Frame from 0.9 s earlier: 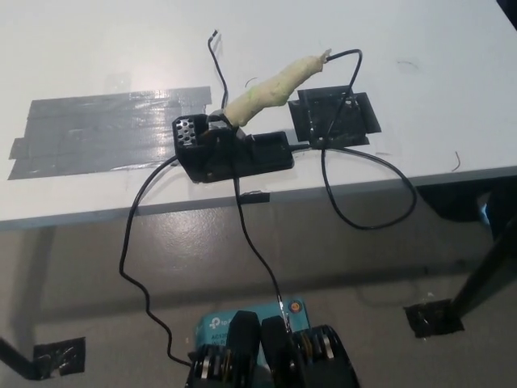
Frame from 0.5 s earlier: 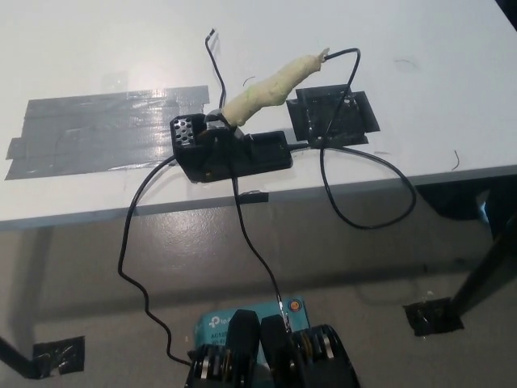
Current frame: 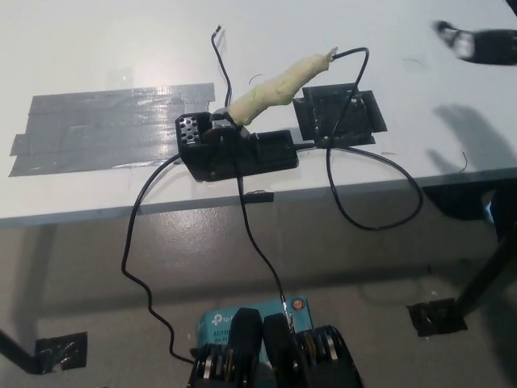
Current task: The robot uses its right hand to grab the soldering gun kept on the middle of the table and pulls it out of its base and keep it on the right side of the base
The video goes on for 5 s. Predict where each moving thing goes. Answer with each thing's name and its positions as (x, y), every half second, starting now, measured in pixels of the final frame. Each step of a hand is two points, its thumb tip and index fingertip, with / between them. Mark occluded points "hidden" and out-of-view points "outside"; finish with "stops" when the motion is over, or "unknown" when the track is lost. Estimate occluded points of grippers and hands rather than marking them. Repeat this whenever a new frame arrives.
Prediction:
soldering iron with yellow wrapped handle: (271, 91) (271, 91) (271, 91) (271, 92) (275, 95) (283, 95) (307, 81) (369, 26) (368, 58) (371, 132) (372, 144)
right robot hand: (439, 26)/(460, 0) (360, 16)/(351, 0) (322, 65)/(295, 33) (304, 104)/(265, 62) (312, 108)/(277, 72) (314, 105)/(295, 80) (339, 87)/(327, 65) (407, 38)/(400, 17) (401, 71)/(397, 51) (397, 148)/(397, 127) (395, 181)/(382, 134)

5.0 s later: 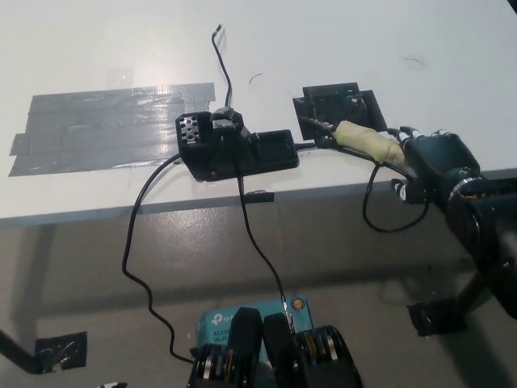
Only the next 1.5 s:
right robot hand: (395, 183)/(381, 134) (431, 189)/(424, 133) (460, 196)/(457, 123) outside

